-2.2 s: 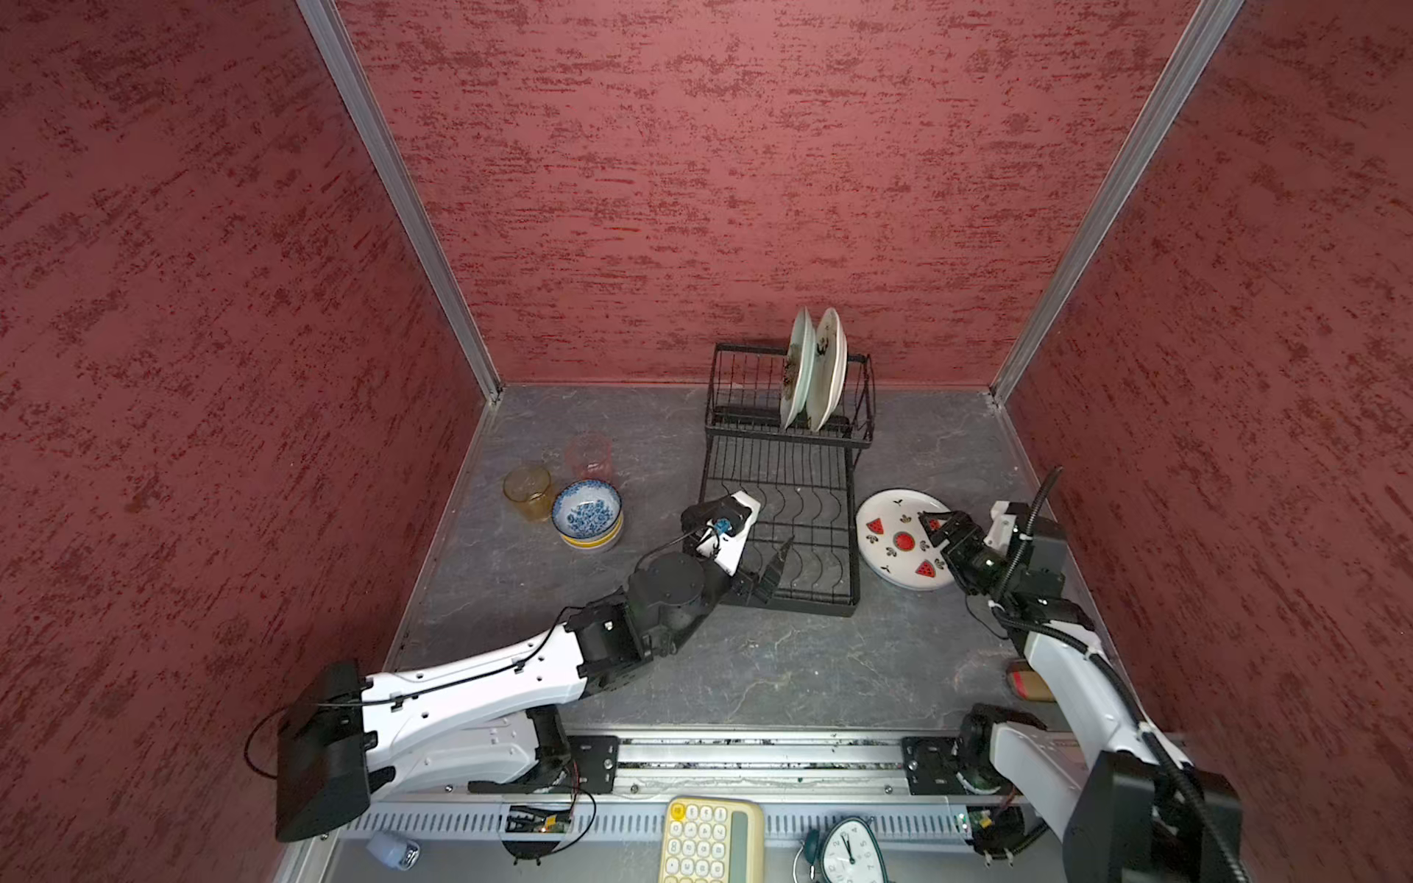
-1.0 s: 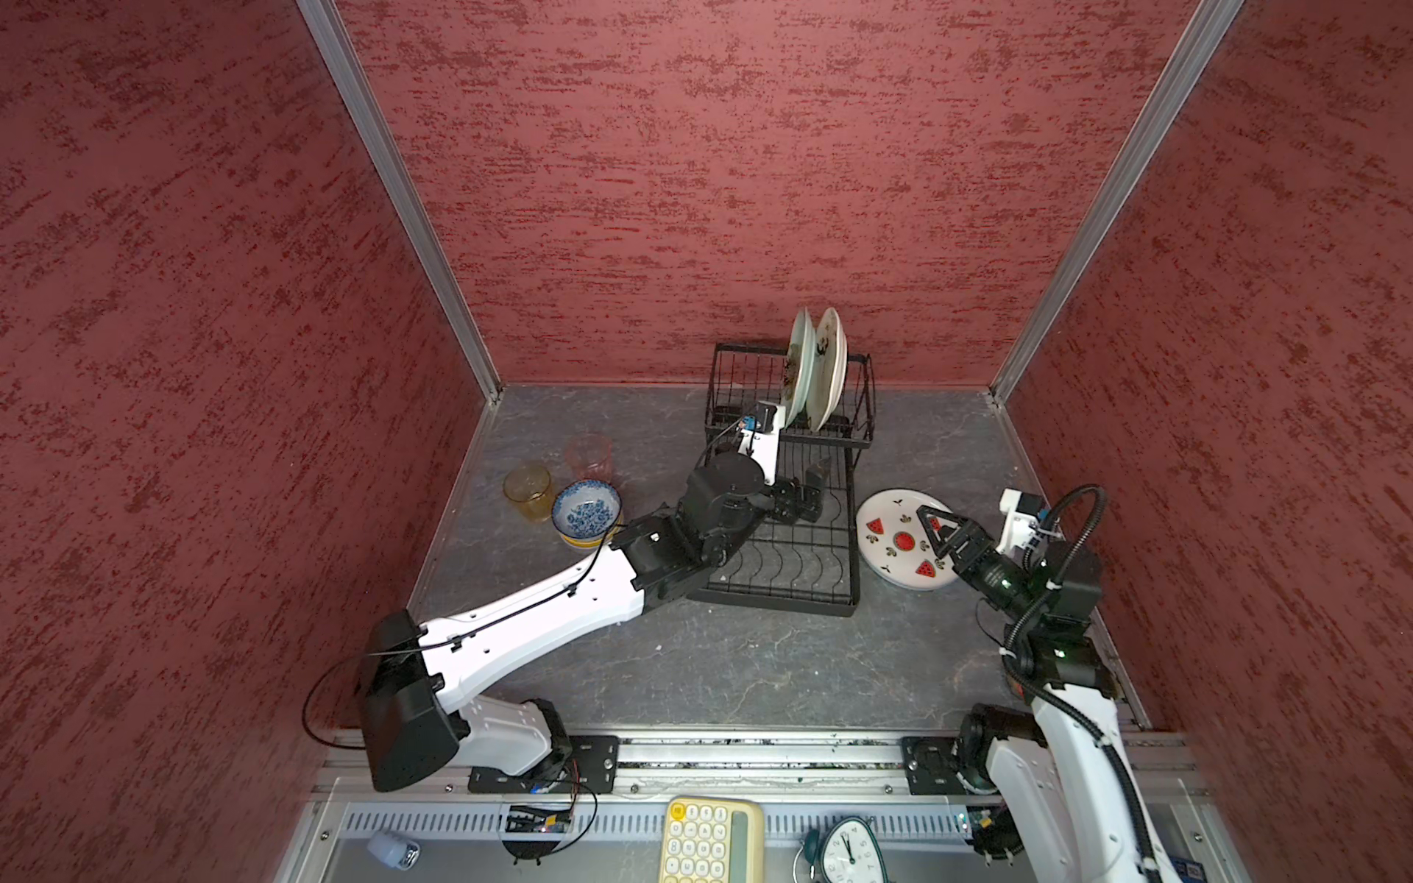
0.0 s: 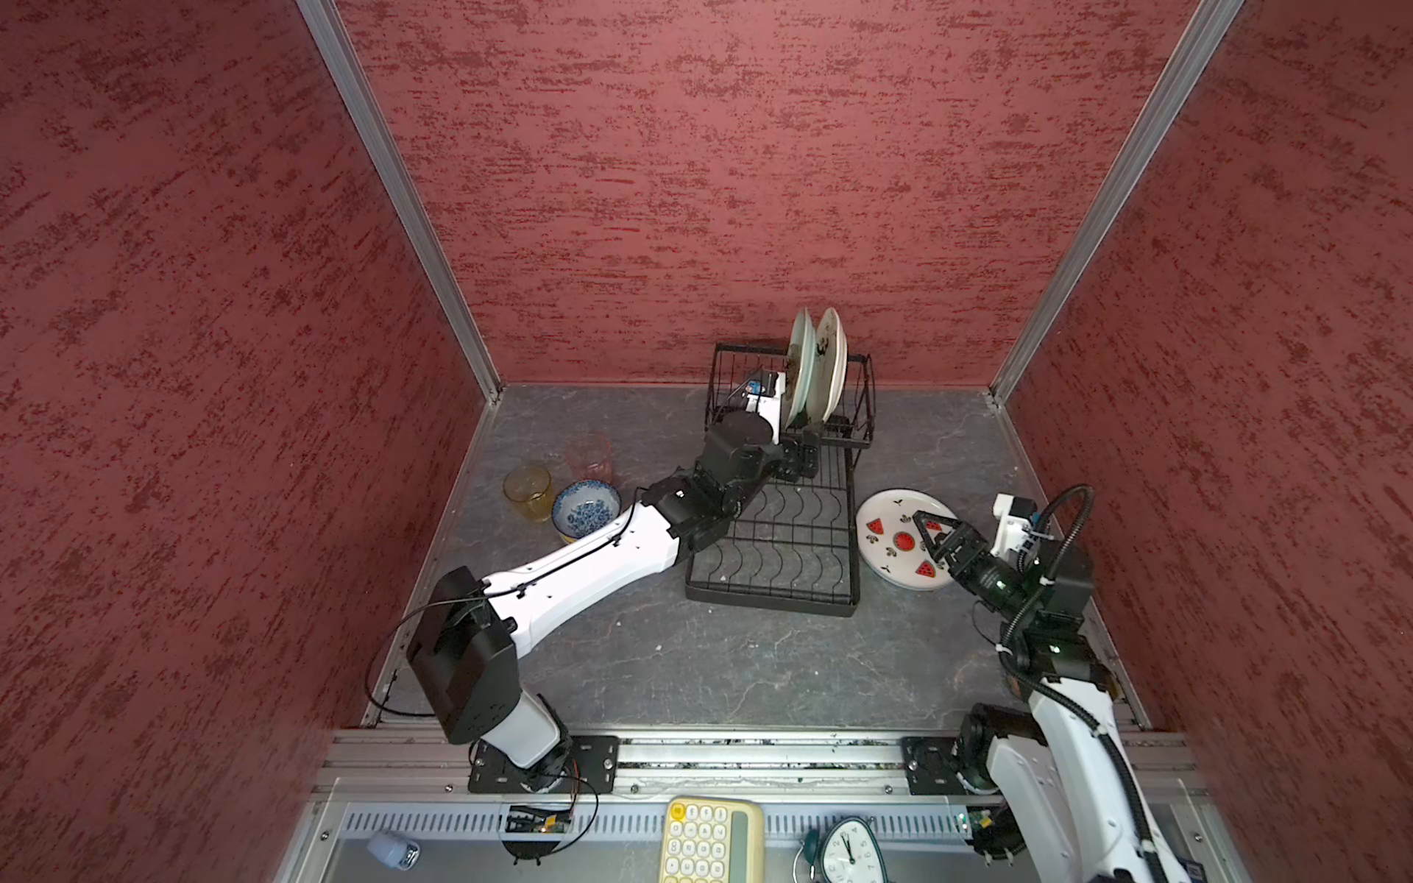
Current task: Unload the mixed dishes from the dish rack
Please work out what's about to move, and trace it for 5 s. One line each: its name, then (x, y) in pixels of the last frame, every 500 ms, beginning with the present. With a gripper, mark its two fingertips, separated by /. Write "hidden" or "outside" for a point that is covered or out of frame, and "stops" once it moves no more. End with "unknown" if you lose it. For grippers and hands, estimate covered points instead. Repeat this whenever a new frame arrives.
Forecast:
robot's left gripper: (765, 412)/(820, 424) (774, 408)/(819, 419) (772, 404)/(809, 413) (778, 398)/(809, 405) (781, 394)/(805, 400) (789, 393)/(804, 397) (791, 392)/(799, 394) (795, 394)/(803, 397) (800, 396)/(808, 400) (806, 386)/(814, 390) (798, 399)/(807, 403)

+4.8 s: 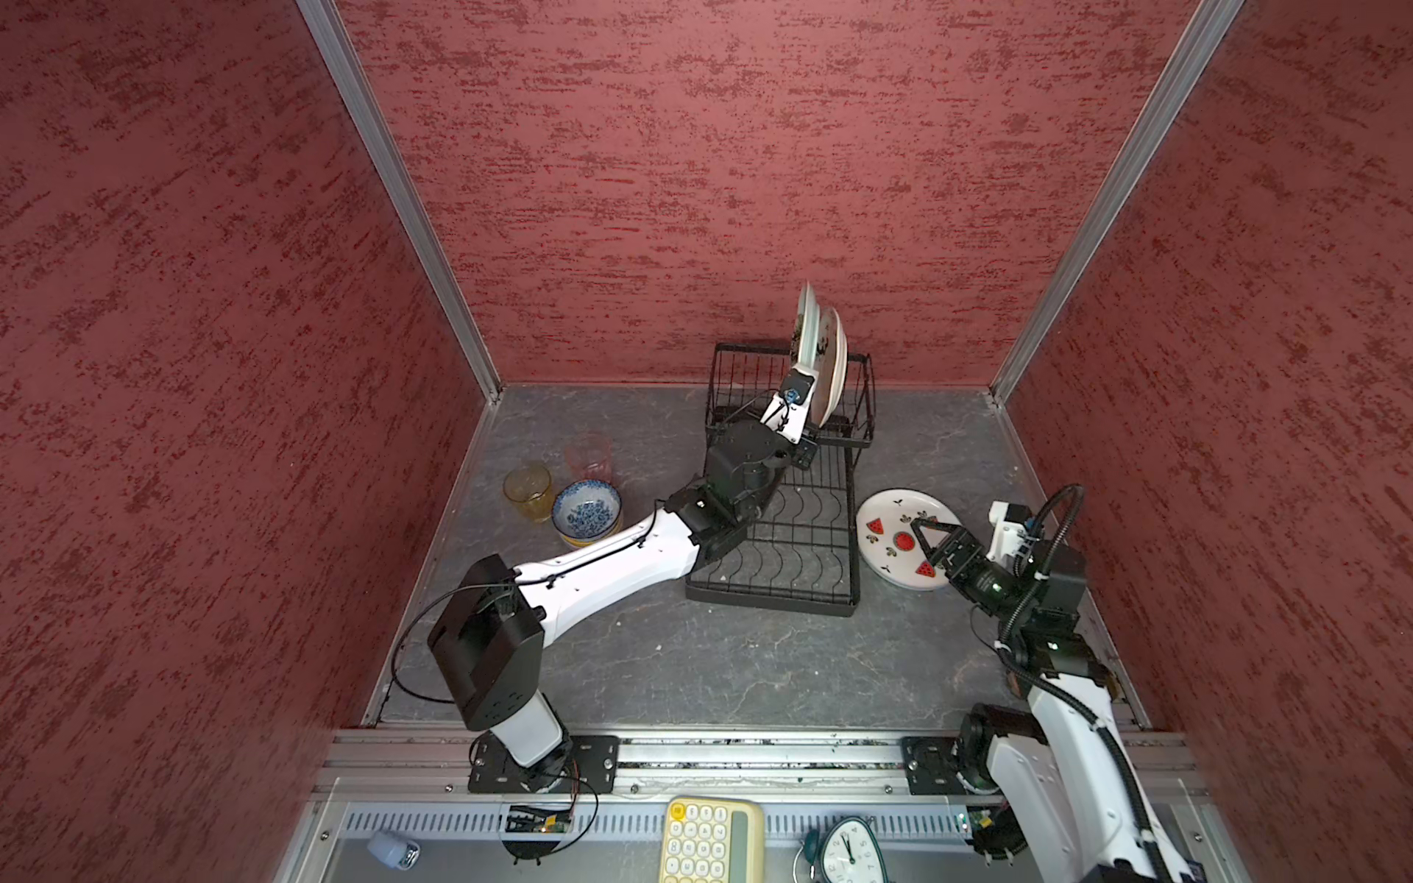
pale green flower plate: (804, 344) (788, 377) (764, 448) (753, 490) (750, 523) (759, 541) (769, 549) (781, 545) stops
robot's left gripper: (802, 387)/(810, 391) (784, 430)/(793, 435) (757, 498)/(766, 504) (745, 549)/(753, 555) (744, 564)/(751, 571) (755, 581)/(761, 588) (761, 586)/(766, 593) (772, 581)/(777, 588) stops
robot's right gripper: (914, 522)/(936, 545) (915, 524)/(938, 547) (880, 532)/(902, 548) (849, 541)/(871, 558) (834, 529)/(856, 547) (820, 527)/(843, 543) (815, 540)/(838, 556) (803, 546)/(828, 565) (803, 538)/(819, 552) (798, 537)/(811, 548) (808, 552)/(812, 557)

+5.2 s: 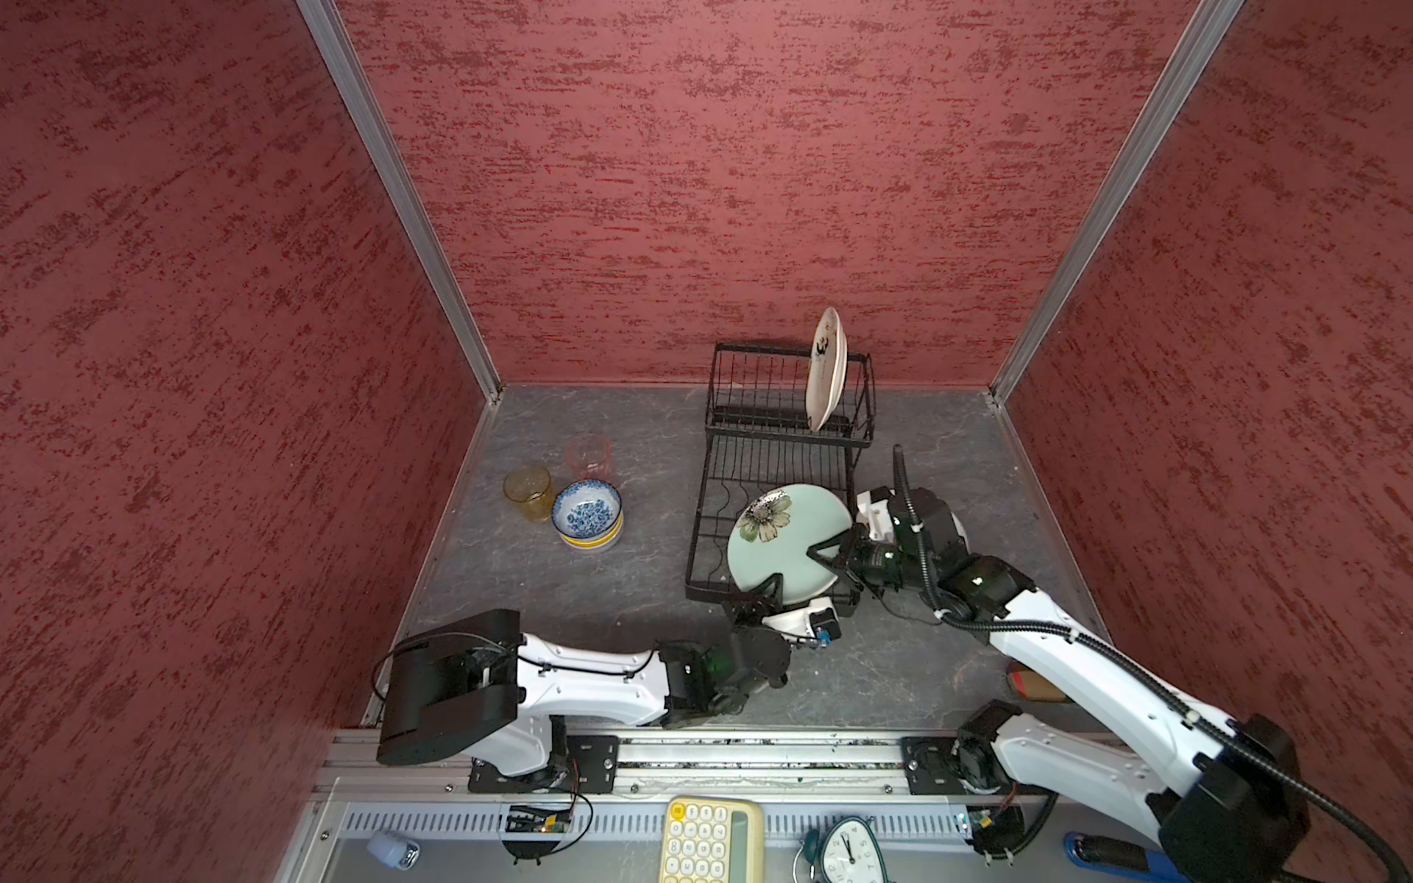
pale green flower plate: (790, 543) (788, 534) (789, 531) (796, 527) (812, 523) (837, 534) (881, 545) (919, 543) stops
robot's left gripper: (780, 576)/(783, 583) (777, 556)/(797, 583) (766, 542)/(807, 587) (756, 542)/(804, 586) (745, 539)/(798, 583) (722, 530)/(779, 569) (719, 530)/(775, 569) (716, 530)/(773, 568) (706, 525)/(764, 561) stops
robot's right gripper: (808, 552)/(812, 557) (806, 544)/(811, 548) (807, 543)/(811, 547) (813, 536)/(818, 541) (830, 533)/(834, 538) (852, 546)/(857, 552) (894, 557)/(897, 564) (934, 557)/(937, 564) (943, 550)/(946, 558) (944, 544)/(946, 551) (936, 557)/(939, 565)

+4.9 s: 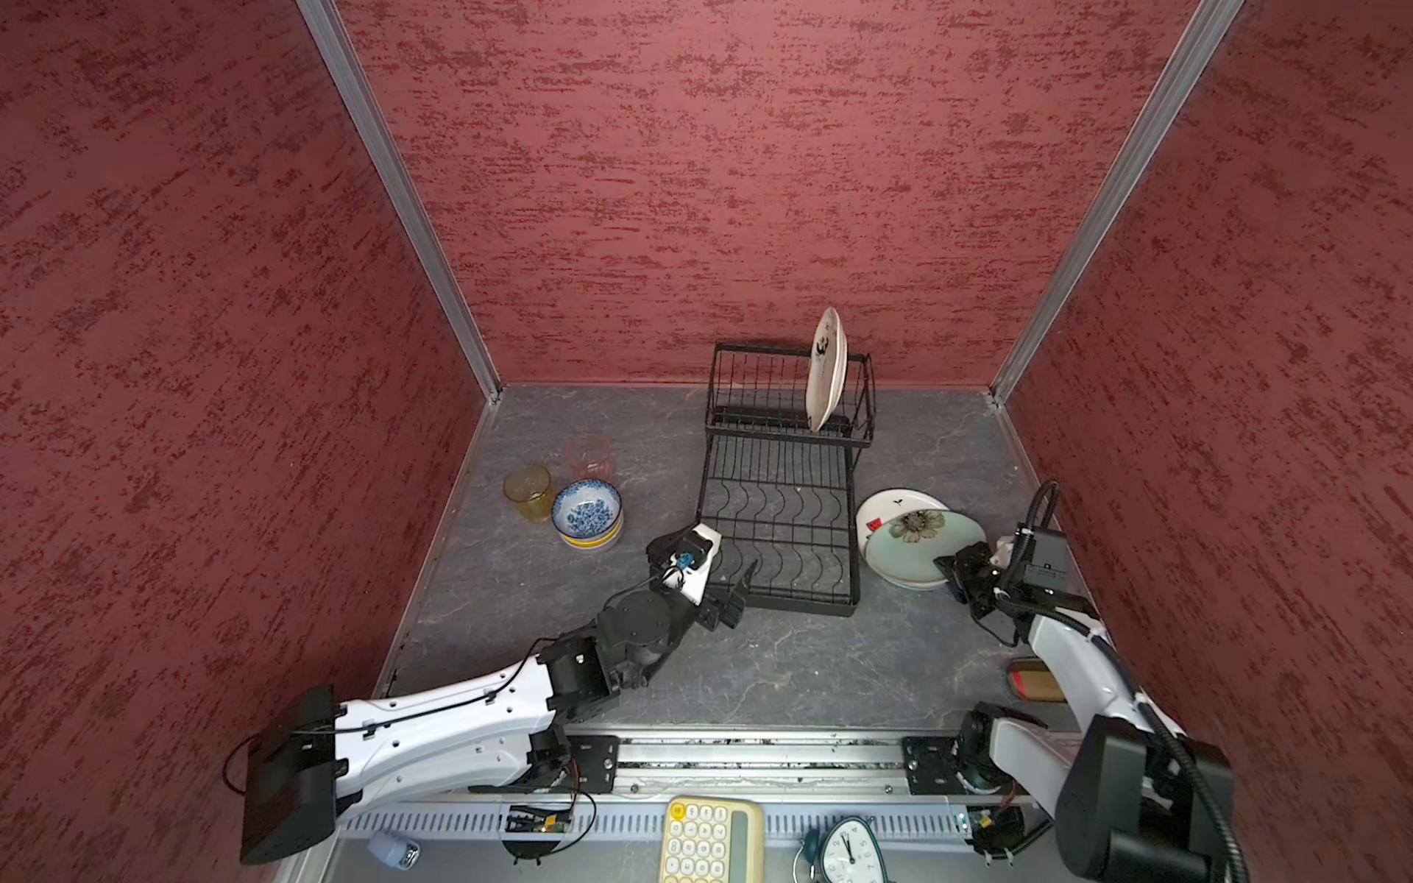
robot's left gripper: (697, 527)/(754, 562) (695, 526)/(752, 561) (692, 525)/(750, 558) (692, 526)/(749, 558) (692, 529)/(749, 560) (715, 511)/(773, 542) (775, 467)/(837, 494) (804, 416)/(868, 437) (794, 393)/(850, 407) (796, 377)/(838, 387) (802, 373)/(833, 382)
robot's right gripper: (936, 559)/(939, 566) (932, 554)/(938, 569) (927, 546)/(943, 580) (938, 535)/(964, 579) (952, 532)/(986, 575) (916, 513)/(953, 547) (898, 513)/(930, 534) (894, 525)/(924, 541) stops

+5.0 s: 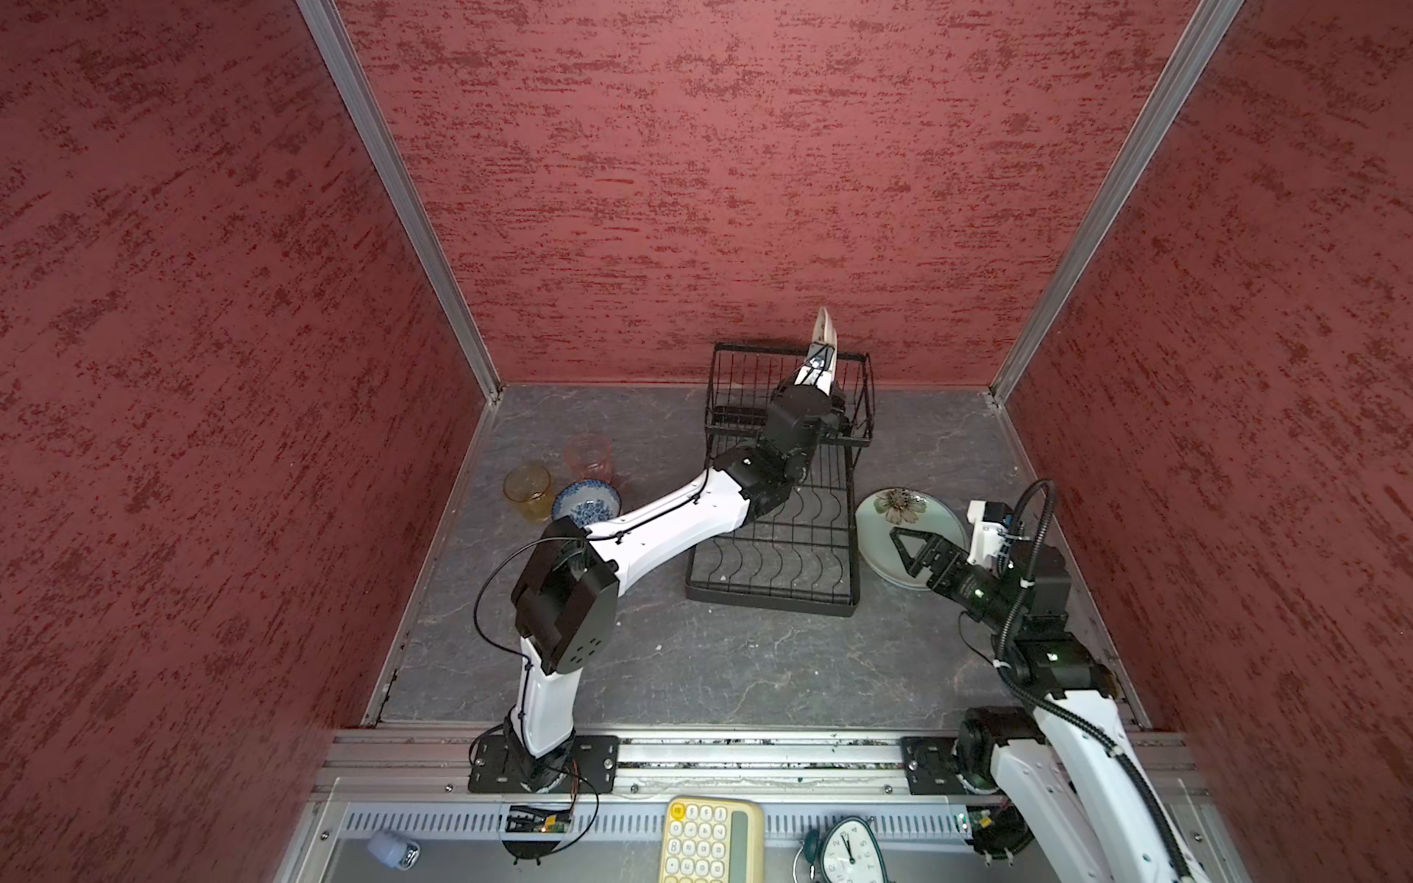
cream plate with dark motif: (821, 366) (820, 366) (816, 366) (808, 361) (803, 354) (809, 348) (806, 379) (791, 433) (778, 481) (774, 503) (769, 525)
robot's left gripper: (802, 373)/(833, 382) (804, 370)/(829, 378) (819, 377)/(829, 380) (818, 377)/(826, 380) (810, 373)/(817, 376) (806, 360)/(814, 363) (843, 418)/(851, 423) (818, 481)/(825, 487) (779, 518)/(786, 524) (757, 543)/(763, 549) (766, 556)/(772, 562)
robot's right gripper: (891, 532)/(922, 549) (889, 537)/(919, 555) (886, 541)/(916, 561) (886, 542)/(915, 562) (885, 543)/(914, 563) (884, 542)/(914, 563) (883, 549)/(915, 571) (866, 541)/(897, 559) (838, 547)/(866, 563) (835, 530)/(858, 548) (832, 511)/(851, 532)

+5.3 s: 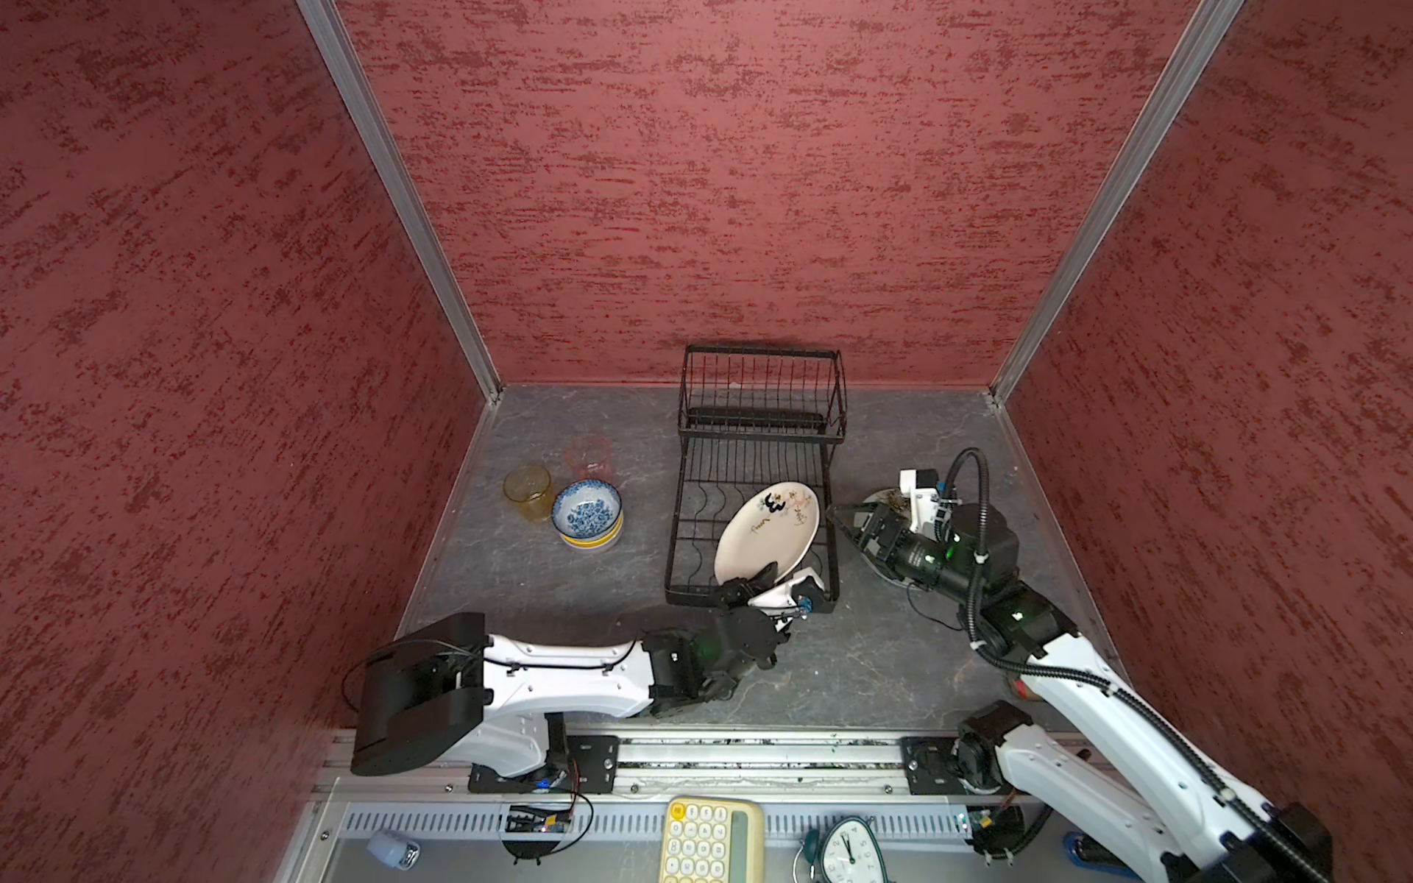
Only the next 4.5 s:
cream plate with dark motif: (766, 539) (797, 536) (809, 534) (814, 532) (815, 533) (817, 533) (834, 531) (865, 529) (890, 531) (907, 540)
robot's left gripper: (775, 564)/(780, 571) (806, 564)/(810, 570) (814, 564)/(817, 570) (819, 566)/(823, 572) (816, 569)/(818, 575) (802, 536)/(835, 578) (790, 536)/(827, 580) (739, 504)/(794, 542) stops
robot's right gripper: (827, 511)/(847, 533) (824, 524)/(849, 546) (829, 532)/(842, 544) (830, 530)/(839, 539) (832, 540)/(835, 544) (837, 539)/(840, 543) (848, 535)/(851, 540) (877, 536)/(880, 541) (918, 537)/(920, 543) (928, 553)/(930, 559)

